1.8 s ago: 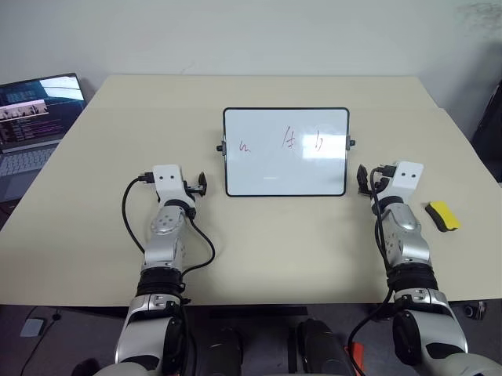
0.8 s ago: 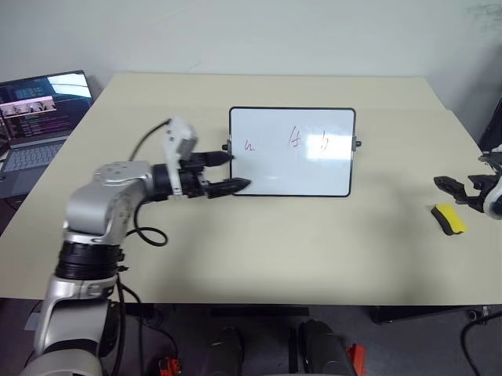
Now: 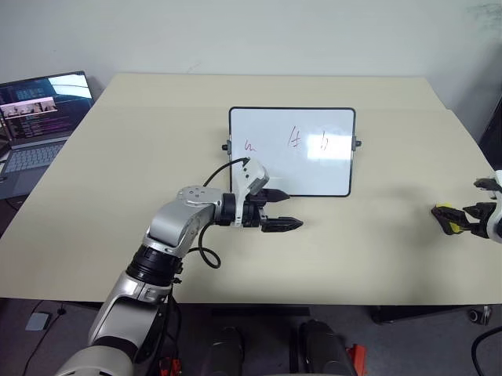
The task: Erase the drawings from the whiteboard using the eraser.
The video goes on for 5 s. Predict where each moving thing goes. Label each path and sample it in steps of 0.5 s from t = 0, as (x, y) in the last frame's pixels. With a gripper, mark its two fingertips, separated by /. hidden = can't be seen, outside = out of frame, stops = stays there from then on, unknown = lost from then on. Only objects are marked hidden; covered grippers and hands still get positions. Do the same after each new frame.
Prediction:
yellow and black eraser: (449, 219) (444, 218) (442, 218) (442, 219) (441, 218) (441, 217) (412, 152) (287, 120) hidden hidden hidden
left gripper: (304, 223)/(290, 197) (301, 221)/(287, 195) (299, 219)/(285, 194) (298, 218)/(284, 193) (297, 217)/(283, 192) (296, 215)/(281, 190) (260, 191)/(241, 168) (226, 184)/(203, 164) (225, 195)/(203, 173) (226, 193)/(203, 170) (220, 188)/(195, 166)
right gripper: (432, 209)/(463, 208) (441, 211)/(454, 209) (440, 211)/(451, 210) (433, 213)/(453, 212) (432, 213)/(450, 212) (434, 213)/(445, 211) (407, 152)/(416, 146) (283, 123)/(293, 113) (241, 124)/(252, 114) (233, 126)/(246, 117) (228, 144)/(241, 134)

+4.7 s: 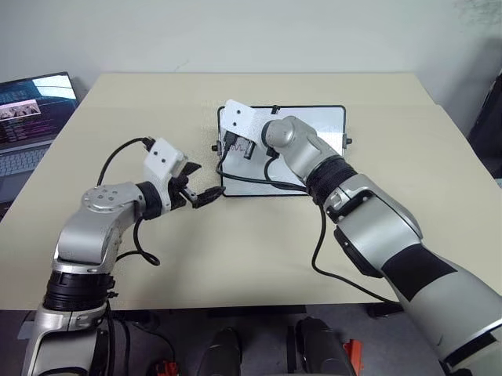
yellow and black eraser: hidden hidden hidden hidden hidden hidden (344, 139) (351, 132) (341, 128) (313, 124) (285, 119)
left gripper: (225, 188)/(202, 165) (217, 187)/(191, 167) (217, 187)/(192, 167) (218, 186)/(193, 165) (218, 186)/(193, 165) (222, 182)/(199, 158) (227, 176)/(206, 148) (223, 169)/(203, 140) (224, 169)/(205, 139) (229, 173)/(210, 143) (235, 178)/(216, 147)
right gripper: (233, 126)/(246, 117) (225, 155)/(238, 146) (240, 136)/(253, 127) (228, 145)/(241, 136) (227, 159)/(239, 150) (277, 144)/(288, 134) (331, 143)/(340, 131) (347, 136)/(356, 124) (336, 131)/(346, 120) (309, 127)/(318, 116) (281, 123)/(291, 112)

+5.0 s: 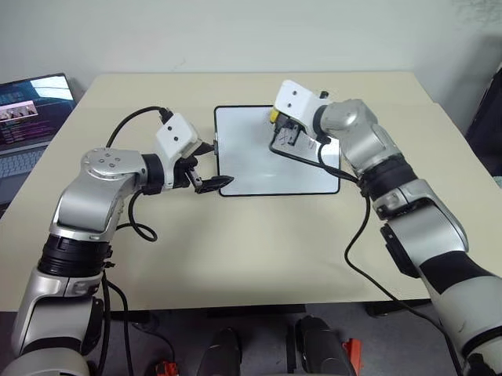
yellow and black eraser: (285, 119) (281, 140) (277, 166) hidden hidden hidden hidden (377, 125) (374, 119) (368, 111) (331, 121)
left gripper: (235, 178)/(216, 147) (234, 180)/(215, 150) (233, 182)/(214, 152) (233, 181)/(214, 151) (232, 181)/(213, 151) (232, 180)/(213, 150) (225, 179)/(208, 148) (219, 177)/(203, 145) (219, 168)/(202, 135) (223, 157)/(204, 123) (223, 166)/(206, 132)
right gripper: (281, 123)/(291, 112) (276, 144)/(286, 133) (273, 169)/(282, 158) (268, 162)/(278, 151) (263, 154)/(274, 143) (263, 145)/(274, 134) (313, 137)/(323, 126) (364, 130)/(373, 118) (371, 122)/(380, 109) (366, 114)/(375, 102) (328, 125)/(338, 113)

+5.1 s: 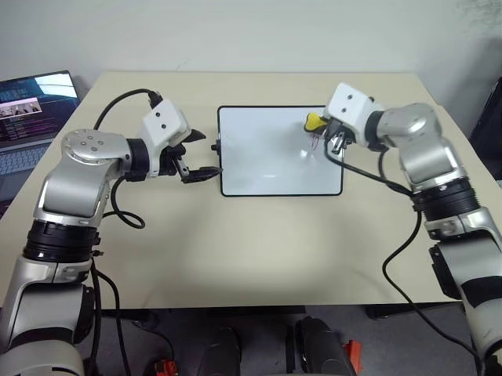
yellow and black eraser: (320, 125) (321, 114) (310, 142) (311, 162) (336, 140) (441, 180) (449, 198) (453, 206) (453, 208) hidden (453, 210)
left gripper: (223, 170)/(206, 137) (228, 172)/(213, 139) (229, 172)/(213, 139) (230, 172)/(213, 139) (237, 175)/(221, 142) (296, 204)/(286, 172) (316, 207)/(304, 175) (314, 207)/(302, 175) (284, 182)/(266, 156) (198, 133)/(164, 127) (189, 164)/(153, 163)
right gripper: (317, 130)/(326, 118) (316, 119)/(325, 108) (306, 146)/(315, 136) (308, 166)/(317, 155) (333, 143)/(342, 132) (435, 180)/(445, 175) (442, 196)/(453, 192) (442, 200)/(458, 197) (421, 180)/(455, 176) (376, 144)/(410, 141) (362, 157)/(395, 157)

